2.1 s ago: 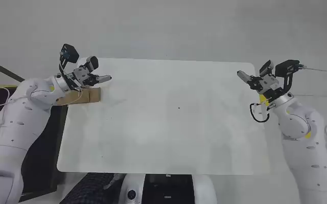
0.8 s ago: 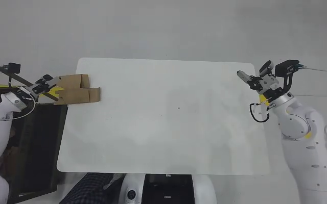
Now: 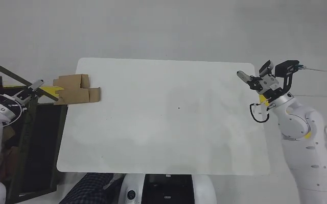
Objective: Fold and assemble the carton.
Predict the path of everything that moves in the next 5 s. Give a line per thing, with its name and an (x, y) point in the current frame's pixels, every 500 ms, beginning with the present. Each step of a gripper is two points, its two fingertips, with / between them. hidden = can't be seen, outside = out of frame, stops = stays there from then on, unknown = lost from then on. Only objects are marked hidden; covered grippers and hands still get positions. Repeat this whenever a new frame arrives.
brown cardboard carton: (76, 90) (76, 90) (76, 90) (76, 90) (76, 90) (76, 90) (76, 90) (71, 82) (76, 68) (113, 81) (144, 96)
robot's left gripper: (38, 89)/(42, 80) (32, 95)/(34, 85) (28, 96)/(26, 83) (41, 113)/(33, 100) (56, 114)/(49, 100) (61, 110)/(54, 95) (61, 100)/(58, 93) (54, 88)/(54, 88) (59, 73)/(59, 73) (96, 79)/(96, 79) (128, 90)/(128, 90)

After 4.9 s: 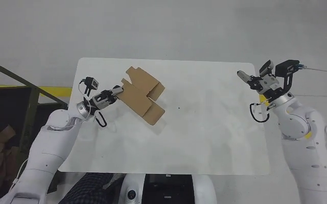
brown cardboard carton: (142, 94) (152, 101) (152, 101) (152, 101) (152, 101) (157, 99) (166, 90) (167, 88) (168, 92) (168, 91) (172, 93)
robot's left gripper: (124, 89)/(124, 89) (134, 92)/(134, 92) (134, 92)/(134, 92) (134, 92)/(134, 92) (134, 92)/(134, 92) (139, 90)/(139, 90) (150, 78)/(150, 78) (151, 77)/(151, 77) (152, 82)/(152, 82) (152, 82)/(152, 81) (156, 85)/(156, 85)
robot's right gripper: (237, 74)/(261, 63) (237, 74)/(261, 63) (237, 74)/(261, 63) (237, 74)/(261, 63) (237, 74)/(261, 63) (237, 74)/(262, 63) (237, 74)/(261, 63) (227, 80)/(234, 75) (209, 96)/(205, 93) (207, 97)/(203, 95) (197, 96)/(187, 102)

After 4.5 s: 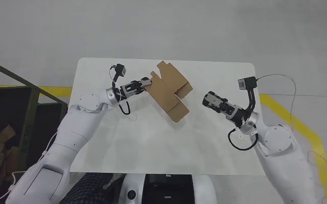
brown cardboard carton: (168, 91) (172, 93) (175, 96) (178, 98) (179, 97) (178, 96) (175, 96) (171, 96) (167, 95) (166, 96) (167, 92)
robot's left gripper: (152, 82)/(152, 81) (156, 85)/(156, 85) (160, 88)/(160, 88) (160, 88)/(160, 88) (160, 87)/(160, 87) (160, 86)/(160, 86) (160, 85)/(160, 85) (160, 84)/(160, 83) (160, 82)/(160, 82) (160, 81)/(160, 81) (156, 81)/(156, 80)
robot's right gripper: (207, 97)/(203, 95) (197, 96)/(187, 102) (196, 90)/(185, 99) (204, 84)/(188, 95) (205, 85)/(188, 95) (200, 88)/(186, 97) (197, 90)/(179, 99) (188, 97)/(171, 106) (178, 105)/(163, 114) (168, 110)/(157, 118) (189, 96)/(173, 104)

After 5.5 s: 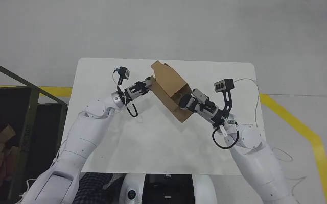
brown cardboard carton: (172, 91) (173, 92) (174, 93) (175, 93) (174, 92) (174, 92) (174, 97) (175, 105) (176, 113) stops
robot's left gripper: (156, 80)/(156, 80) (157, 82)/(157, 82) (159, 83)/(159, 83) (159, 82)/(159, 82) (159, 82)/(159, 82) (159, 83)/(159, 83) (149, 85)/(145, 79) (137, 90)/(131, 82) (141, 103)/(133, 94) (141, 103)/(133, 94) (149, 106)/(141, 96)
robot's right gripper: (196, 91)/(180, 97) (194, 89)/(177, 96) (186, 86)/(175, 92) (178, 82)/(174, 86) (175, 82)/(173, 85) (173, 84)/(173, 84) (177, 84)/(177, 84) (179, 95)/(179, 95) (175, 114)/(175, 114) (175, 109)/(175, 109) (171, 111)/(171, 111)

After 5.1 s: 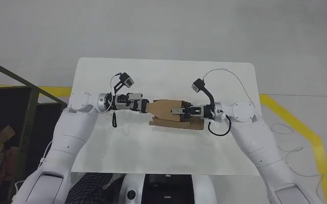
brown cardboard carton: (174, 114) (173, 115) (171, 116) (172, 114) (170, 114) (168, 116) (164, 119) (163, 121) (163, 122) (164, 121) (167, 115)
robot's left gripper: (150, 107)/(141, 96) (153, 104)/(139, 91) (162, 106)/(153, 95) (162, 101)/(154, 93) (154, 103)/(143, 94) (155, 100)/(146, 91) (156, 99)/(146, 90) (154, 98)/(145, 89) (158, 103)/(149, 94) (155, 99)/(146, 90) (152, 101)/(142, 94)
robot's right gripper: (171, 111)/(171, 111) (171, 111)/(171, 111) (166, 113)/(166, 113) (166, 112)/(166, 112) (172, 107)/(172, 107) (167, 113)/(167, 113) (162, 118)/(162, 118) (161, 118)/(161, 118) (159, 121)/(159, 121) (161, 117)/(161, 117) (166, 111)/(166, 111)

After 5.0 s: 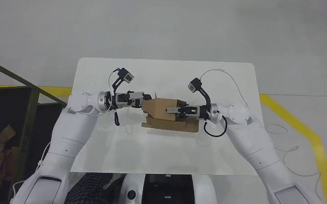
brown cardboard carton: (168, 114) (173, 108) (175, 105) (176, 103) (177, 101) (179, 99) (181, 97) (178, 98) (174, 99) (170, 98) (168, 99)
robot's left gripper: (152, 102)/(143, 95) (156, 109)/(146, 100) (159, 112)/(150, 103) (162, 111)/(153, 102) (164, 113)/(156, 104) (166, 114)/(158, 104) (156, 117)/(147, 105) (160, 118)/(151, 104) (162, 114)/(152, 100) (159, 110)/(148, 96) (160, 108)/(149, 96)
robot's right gripper: (166, 110)/(166, 110) (171, 102)/(171, 102) (172, 100)/(172, 100) (173, 98)/(173, 98) (176, 95)/(176, 95) (174, 96)/(174, 96) (183, 90)/(183, 90) (178, 93)/(178, 93) (171, 98)/(171, 98) (167, 101)/(167, 101) (163, 104)/(163, 104)

